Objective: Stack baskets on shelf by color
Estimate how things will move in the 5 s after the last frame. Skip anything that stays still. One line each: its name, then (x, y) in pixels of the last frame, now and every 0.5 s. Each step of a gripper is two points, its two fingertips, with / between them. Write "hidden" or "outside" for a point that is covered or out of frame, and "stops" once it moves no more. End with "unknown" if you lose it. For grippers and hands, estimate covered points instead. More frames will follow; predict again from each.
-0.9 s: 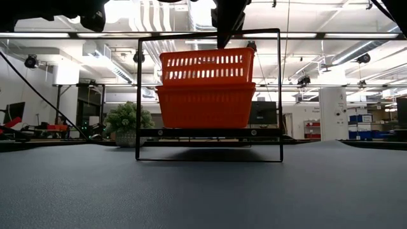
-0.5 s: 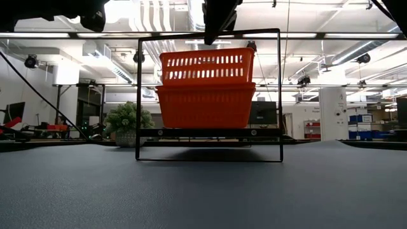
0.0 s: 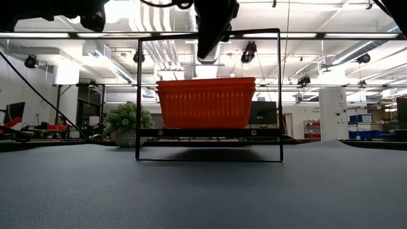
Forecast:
robot's left gripper: outside outside outside (91, 33)/(91, 33) (81, 33)/(81, 33) (83, 52)/(83, 52) (88, 50)/(88, 50) stops
robot's right gripper: (206, 55)/(206, 55) (205, 54)/(205, 54) (202, 22)/(202, 22) (236, 12)/(236, 12) (291, 25)/(291, 25) (313, 44)/(313, 44) (317, 44)/(317, 44) (319, 51)/(319, 51) stops

